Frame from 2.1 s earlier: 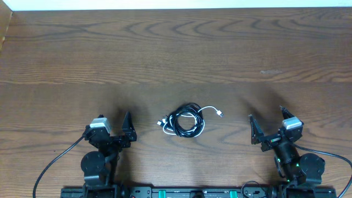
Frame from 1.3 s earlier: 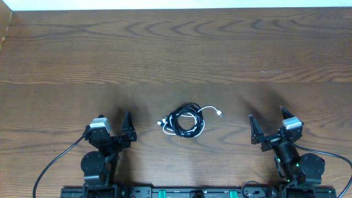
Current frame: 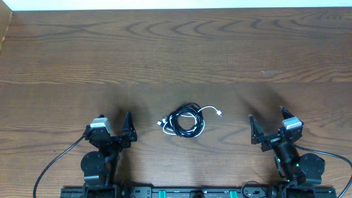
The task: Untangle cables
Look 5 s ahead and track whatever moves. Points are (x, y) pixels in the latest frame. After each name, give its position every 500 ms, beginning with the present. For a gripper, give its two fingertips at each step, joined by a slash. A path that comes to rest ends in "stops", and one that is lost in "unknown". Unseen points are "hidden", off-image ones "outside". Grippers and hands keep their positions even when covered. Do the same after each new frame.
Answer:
robot's left gripper: (103, 115)/(128, 113) (100, 107)/(128, 108) (103, 90)/(131, 92) (122, 107)/(146, 107) (155, 93)/(179, 105) (165, 93)/(178, 106) (172, 92)/(185, 107) (180, 98)/(192, 113) (184, 105)/(194, 120) (184, 108)/(193, 122) (178, 101)/(188, 121)
robot's right gripper: (252, 117)/(281, 109) (258, 116)/(289, 106) (251, 101)/(275, 93) (235, 116)/(261, 112) (201, 117)/(225, 102) (203, 121)/(228, 105) (202, 118)/(227, 102) (203, 117)/(228, 102) stops

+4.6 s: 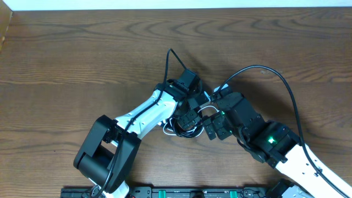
white USB cable: (189, 120) (188, 119) (187, 119) (188, 115) (187, 112) (181, 116) (176, 113) (169, 111) (162, 109) stops
long black cable: (185, 120) (185, 119) (184, 118) (184, 110) (184, 99) (178, 100) (167, 99) (154, 96) (143, 93) (140, 95) (140, 98)
short black USB cable: (184, 119) (183, 119) (182, 118) (182, 110) (183, 98) (177, 98) (166, 97) (152, 95) (141, 93) (138, 95) (139, 99)
robot's left gripper: (183, 106)/(194, 123) (177, 101)/(186, 120) (179, 107)/(181, 111) (179, 105)/(179, 106) (173, 79)/(174, 80) (165, 69)/(166, 70) (146, 53)/(147, 54) (109, 49)/(110, 49) (83, 57)/(84, 57) (84, 58)/(86, 58) (70, 58)/(99, 58)
robot's right gripper: (204, 119)/(230, 104) (204, 119)/(230, 104) (204, 119)/(230, 104) (203, 117)/(229, 103) (203, 117)/(230, 103) (206, 114)/(232, 101) (186, 109)/(211, 93) (200, 115)/(225, 102) (186, 109)/(210, 94) (173, 131)/(191, 111) (159, 143)/(175, 122)

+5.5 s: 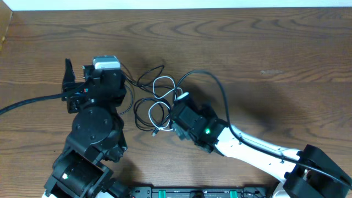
robot's left gripper: (70, 62)/(102, 61) (83, 61)/(113, 62) stops
robot's right gripper: (179, 121)/(202, 107) (167, 104)/(192, 104) (174, 105)/(195, 90) (175, 96)/(195, 79) (169, 91)/(190, 76) (162, 91)/(179, 80) (176, 116)/(191, 99) (169, 109)/(186, 95) (169, 118)/(187, 104) (176, 112)/(183, 107) (173, 113)/(187, 104)

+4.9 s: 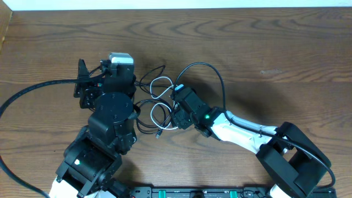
white USB cable: (164, 103) (164, 103) (165, 103) (170, 100) (176, 96) (231, 86) (256, 100) (224, 87) (226, 85) (309, 95) (340, 109)
long black cable: (142, 102) (142, 102) (142, 102) (143, 103) (145, 103) (169, 111) (184, 121) stops
short black USB cable: (141, 104) (141, 104) (141, 104) (143, 104) (145, 105) (166, 102) (176, 106) stops
robot's left gripper: (83, 62)/(113, 63) (83, 62)/(113, 63) (83, 62)/(113, 63) (83, 62)/(113, 63) (83, 62)/(113, 63) (83, 62)/(113, 63) (93, 61)/(122, 65) (115, 57)/(140, 63) (124, 59)/(149, 67) stops
robot's right gripper: (173, 114)/(187, 104) (173, 113)/(187, 104) (175, 113)/(187, 105) (181, 108)/(181, 108) (192, 84)/(192, 84) (274, 81)/(274, 81) (278, 73)/(278, 73) (231, 51)/(231, 51) (230, 36)/(230, 36) outside outside

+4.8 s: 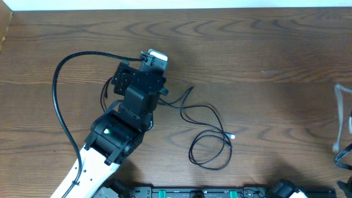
white USB cable: (343, 111) (334, 103) (331, 71) (343, 75) (350, 80) (350, 86) (350, 92) (350, 96) (350, 96) (350, 96) hidden
long black cable: (184, 121) (184, 121) (184, 121) (184, 121) (184, 121) (184, 121) (184, 121) (184, 121) (184, 121) (185, 121) (186, 102)
short black USB cable: (178, 106) (178, 106) (178, 106) (178, 106) (178, 106) (178, 106) (178, 106) (178, 106) (178, 106) (179, 104) (187, 72)
robot's left gripper: (126, 59)/(150, 67) (126, 62)/(149, 71) (126, 63)/(150, 72) (125, 67)/(148, 77) (126, 67)/(151, 78) (128, 67)/(154, 79) (132, 67)/(156, 80) (92, 72)/(118, 71) (92, 74)/(117, 72) stops
robot's right gripper: outside outside outside outside outside outside (276, 41)/(306, 37) (219, 89)/(244, 77) (213, 123)/(234, 110) (218, 116)/(218, 116) (202, 55)/(202, 55)

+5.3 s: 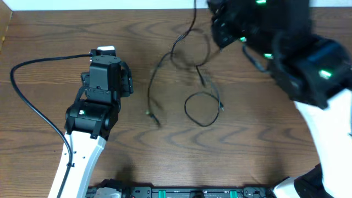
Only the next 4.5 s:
white USB cable: hidden hidden hidden (350, 96) (350, 101) (350, 107) (350, 111) stops
short black USB cable: (196, 38) (203, 34) (243, 47) (319, 61) (335, 71) (340, 85) (341, 95) (339, 99) hidden (327, 135)
robot's left gripper: (95, 74)/(121, 72) (112, 72)/(136, 72) (114, 72)/(139, 73) (112, 72)/(141, 73) (112, 75)/(141, 76) (112, 76)/(141, 77) (112, 76)/(141, 77) (112, 77)/(141, 79) (102, 74)/(131, 75) (22, 87)/(47, 67)
robot's right gripper: outside outside outside outside outside outside outside (294, 8)/(326, 8) (223, 66)/(247, 51) (195, 70)/(209, 49)

